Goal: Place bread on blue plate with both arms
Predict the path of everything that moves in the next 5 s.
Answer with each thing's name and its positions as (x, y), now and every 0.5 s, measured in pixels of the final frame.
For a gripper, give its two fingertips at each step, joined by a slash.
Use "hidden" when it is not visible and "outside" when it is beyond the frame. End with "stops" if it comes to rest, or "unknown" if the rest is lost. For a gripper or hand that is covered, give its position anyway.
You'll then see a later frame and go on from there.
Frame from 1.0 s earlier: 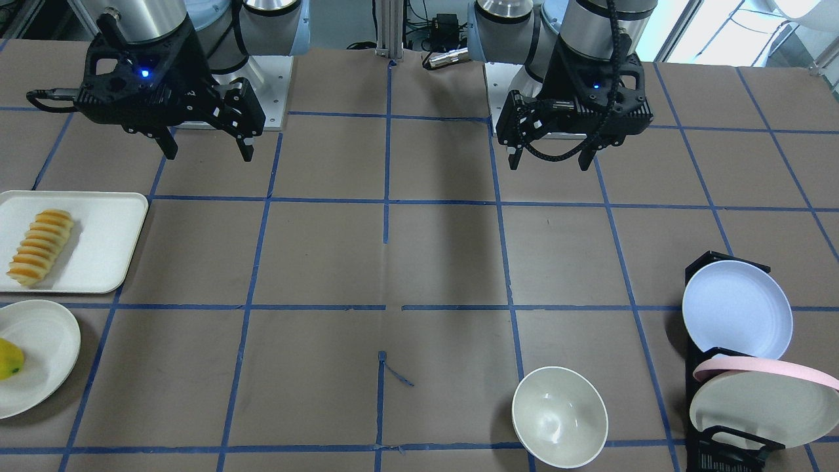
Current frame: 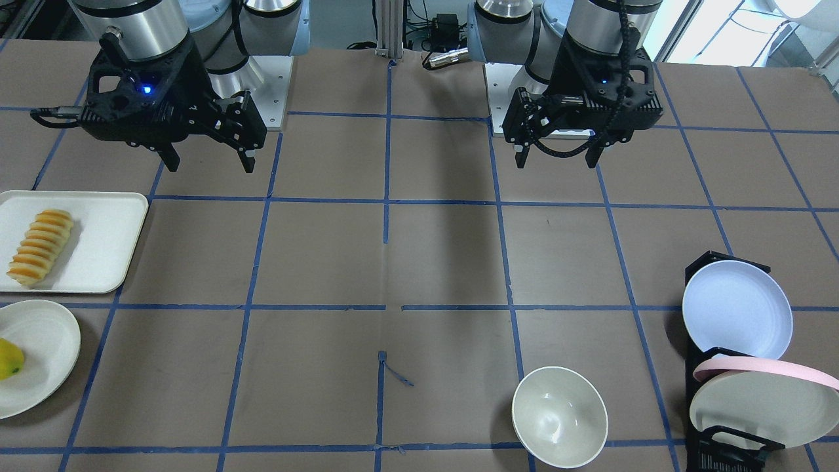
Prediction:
light blue plate: (737, 311) (737, 311) (737, 311) (737, 311) (737, 311) (737, 311) (737, 311) (714, 282) (689, 253) (607, 253) (505, 264)
robot's left gripper: (587, 164)/(524, 165) (701, 179)/(648, 195) (781, 204)/(745, 228) (801, 237)/(774, 260) (791, 254)/(770, 277) (774, 276)/(765, 287) (766, 285)/(766, 285) (770, 276)/(770, 276) (742, 234)/(742, 234) (645, 218)/(645, 218) (551, 240)/(551, 240)
robot's right gripper: (249, 167)/(180, 166) (242, 173)/(173, 171) (198, 192)/(131, 191) (131, 223)/(69, 222) (94, 228)/(38, 224) (72, 224)/(19, 222) (67, 236)/(17, 237) (71, 241)/(23, 241) (74, 242)/(27, 243) (64, 246)/(40, 246) (43, 243)/(35, 243)

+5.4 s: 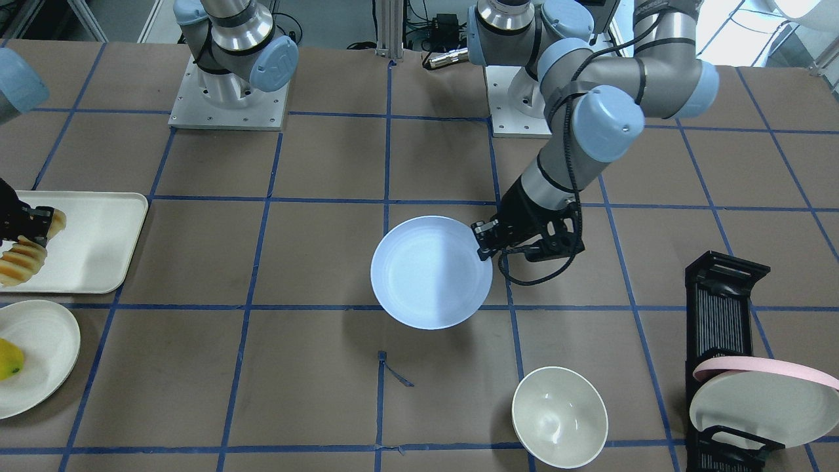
sliced golden bread loaf: (29, 246) (80, 254) (157, 259) (238, 261) (325, 261) (360, 270) (388, 281) (384, 284) stops
light blue plate: (431, 271) (384, 278) (381, 283) stops
robot's left gripper: (481, 256)/(481, 256) (431, 265)/(431, 265) (430, 273)/(428, 273) (462, 260)/(427, 263) (520, 183)/(464, 183) (556, 142)/(494, 139) (565, 150)/(501, 147) (566, 150)/(503, 148) (569, 151)/(506, 149) (572, 161)/(508, 159) (573, 163)/(508, 161)
robot's right gripper: (44, 244)/(34, 245) (87, 248)/(78, 250) (162, 254)/(154, 256) (249, 248)/(241, 250) (331, 248)/(323, 249) (390, 260)/(384, 262) (397, 272)/(387, 275) (403, 276)/(357, 285) (349, 268)/(294, 277) (257, 174)/(189, 176) (215, 139)/(142, 141)

